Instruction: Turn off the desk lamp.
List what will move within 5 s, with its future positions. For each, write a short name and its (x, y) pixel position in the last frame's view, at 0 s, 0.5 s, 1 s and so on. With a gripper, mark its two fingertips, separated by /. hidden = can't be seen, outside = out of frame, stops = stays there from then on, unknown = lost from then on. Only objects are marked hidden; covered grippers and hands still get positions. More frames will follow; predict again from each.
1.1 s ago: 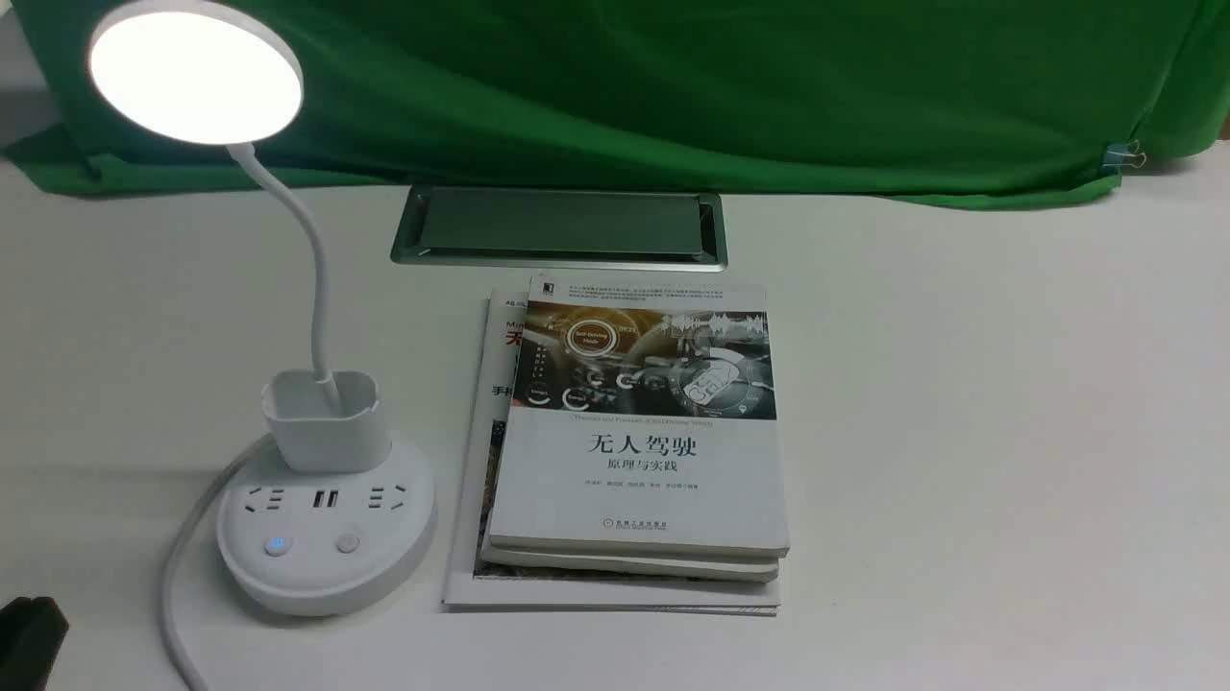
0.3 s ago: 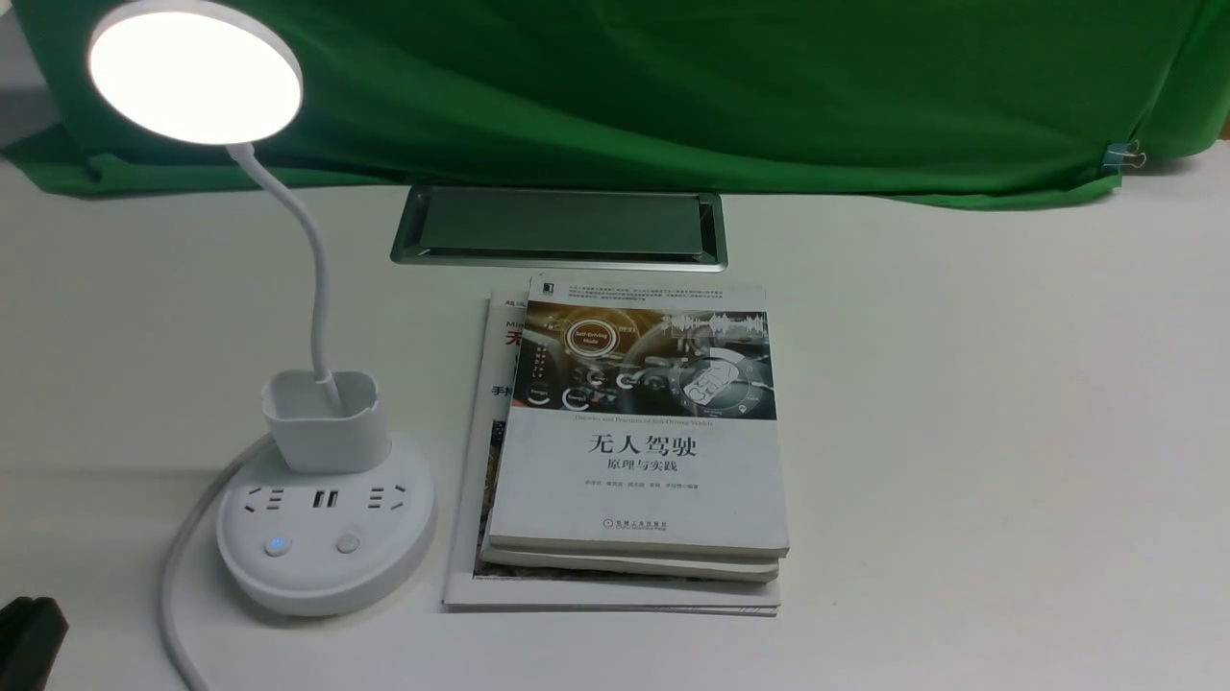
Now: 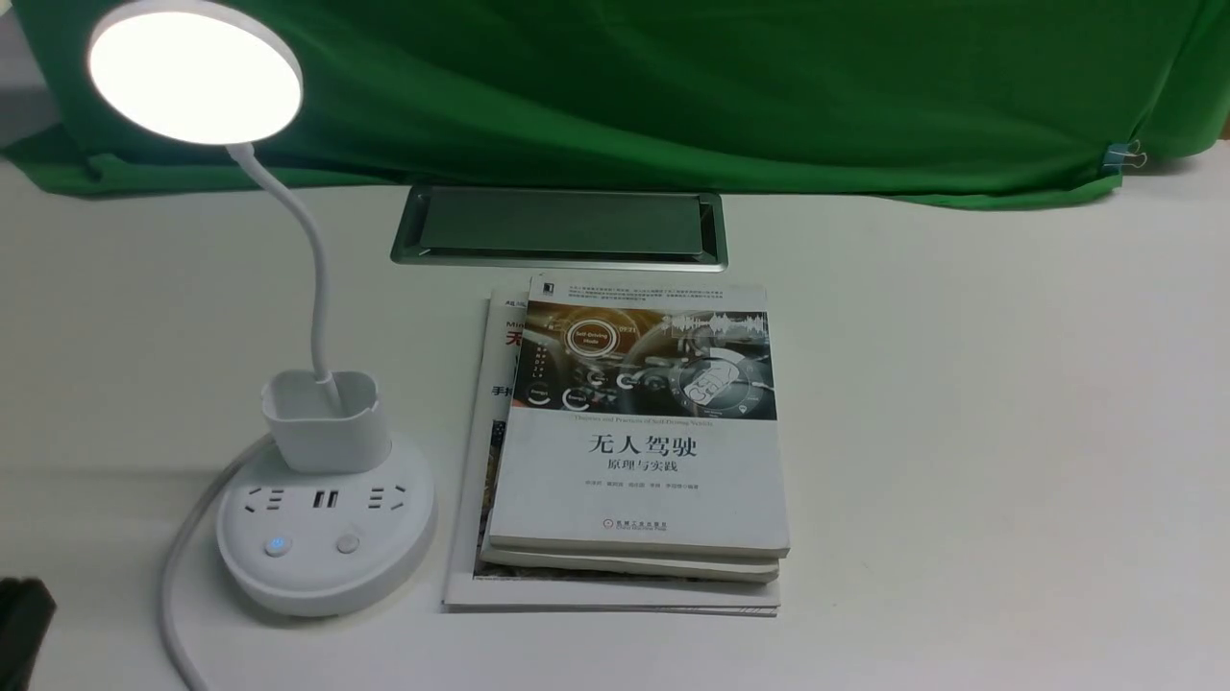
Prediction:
robot's left gripper: (32, 597)/(36, 597) outside outside (264, 513)/(268, 514) (346, 535)/(349, 536) (369, 528)/(371, 529) (373, 539)/(376, 540) (373, 456)/(376, 457) (226, 501)/(230, 502) (29, 500)/(33, 502) (50, 589)/(54, 589)

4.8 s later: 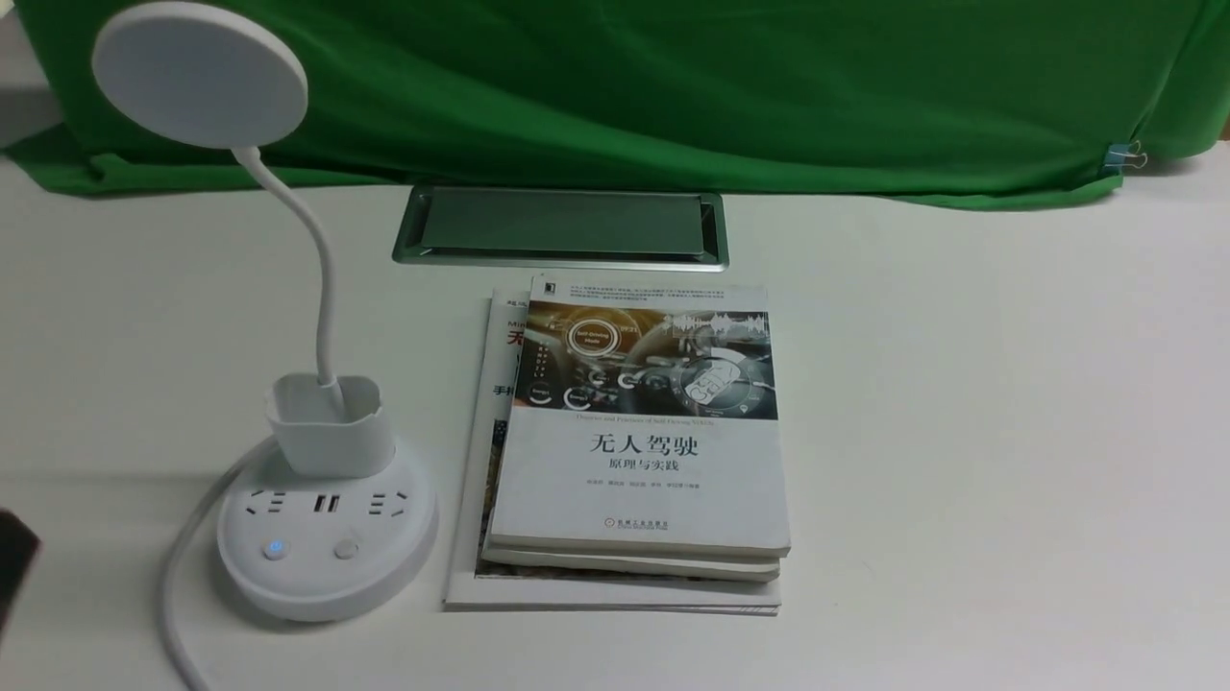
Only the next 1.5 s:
robot's left gripper: (4, 528)/(8, 529) (66, 616)/(70, 616) stops

